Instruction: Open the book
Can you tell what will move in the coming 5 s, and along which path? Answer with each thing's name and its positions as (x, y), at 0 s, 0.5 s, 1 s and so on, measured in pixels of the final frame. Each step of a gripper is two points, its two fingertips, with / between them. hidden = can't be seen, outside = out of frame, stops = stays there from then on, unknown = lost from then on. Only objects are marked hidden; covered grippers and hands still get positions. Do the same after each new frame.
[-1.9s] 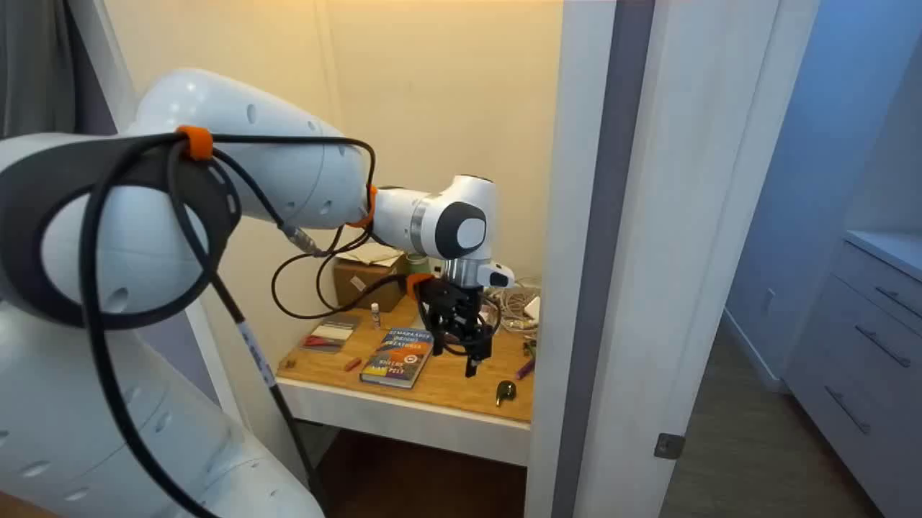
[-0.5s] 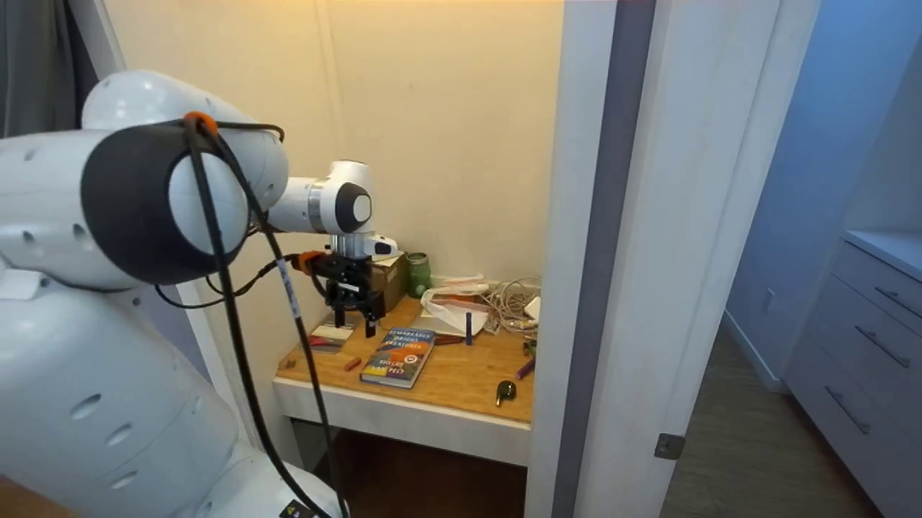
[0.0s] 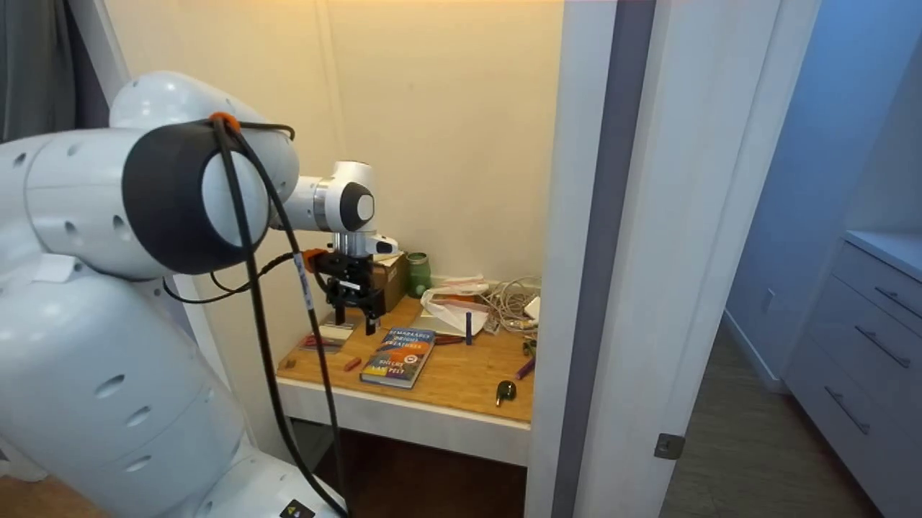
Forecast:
gripper: (371, 333)/(344, 324) (381, 329)/(353, 319) (397, 323)/(369, 313) (396, 322)/(367, 312) (396, 323)/(368, 312) (412, 335)/(383, 325) (414, 349)/(385, 340) (411, 368)/(382, 357) (414, 373)/(386, 361) (414, 377)/(387, 364) (411, 380)/(385, 365)

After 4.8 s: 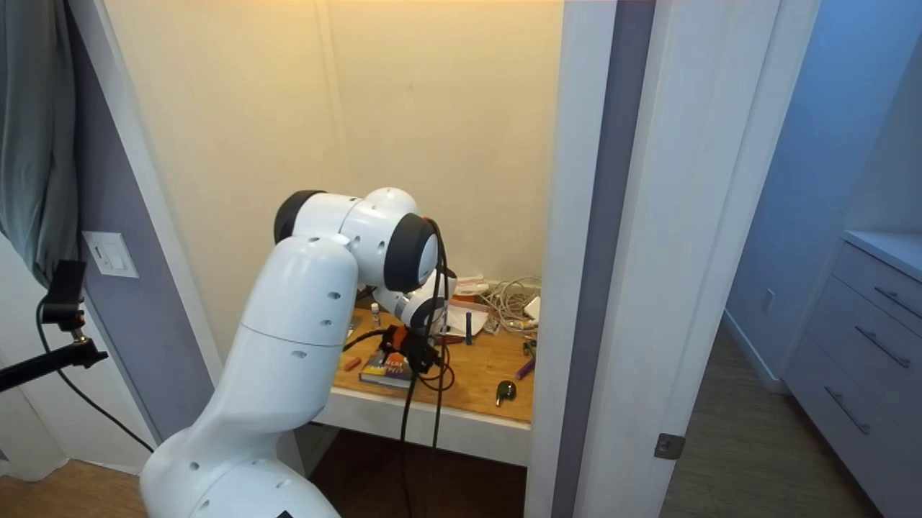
book with colorful cover: (398, 357) (396, 357) (396, 357) (396, 356) (396, 354) (395, 352) (392, 349) (387, 347) stops
gripper: (412, 378)/(386, 364) (410, 382)/(384, 366) (410, 379)/(386, 361) (410, 374)/(386, 356) (403, 360)/(379, 342) (392, 333)/(366, 318) (368, 328)/(341, 313) (351, 322)/(323, 308) (339, 328)/(311, 315) (333, 330)/(305, 317) (338, 336)/(309, 327)

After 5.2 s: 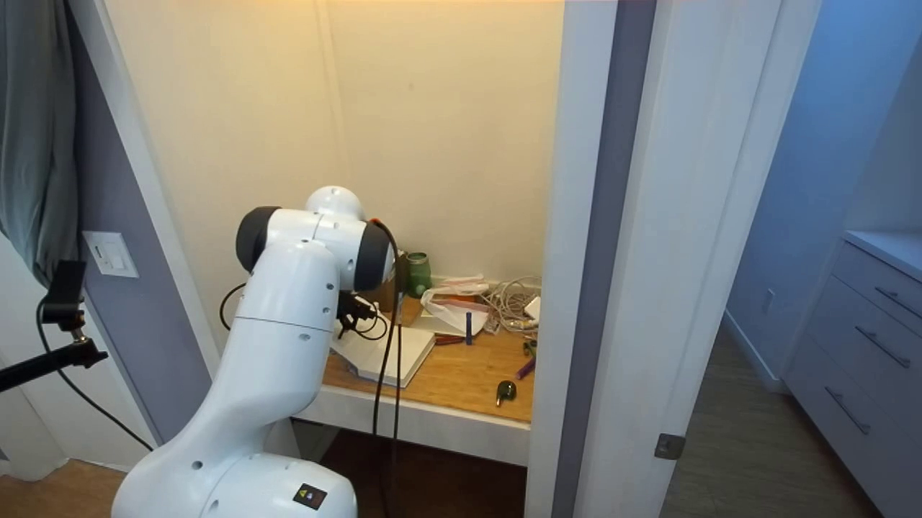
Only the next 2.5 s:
gripper: (339, 337)/(311, 328) (340, 343)/(313, 333) (341, 351)/(314, 341) (346, 346)/(319, 337) (361, 326)/(333, 319) (378, 308)/(350, 304)

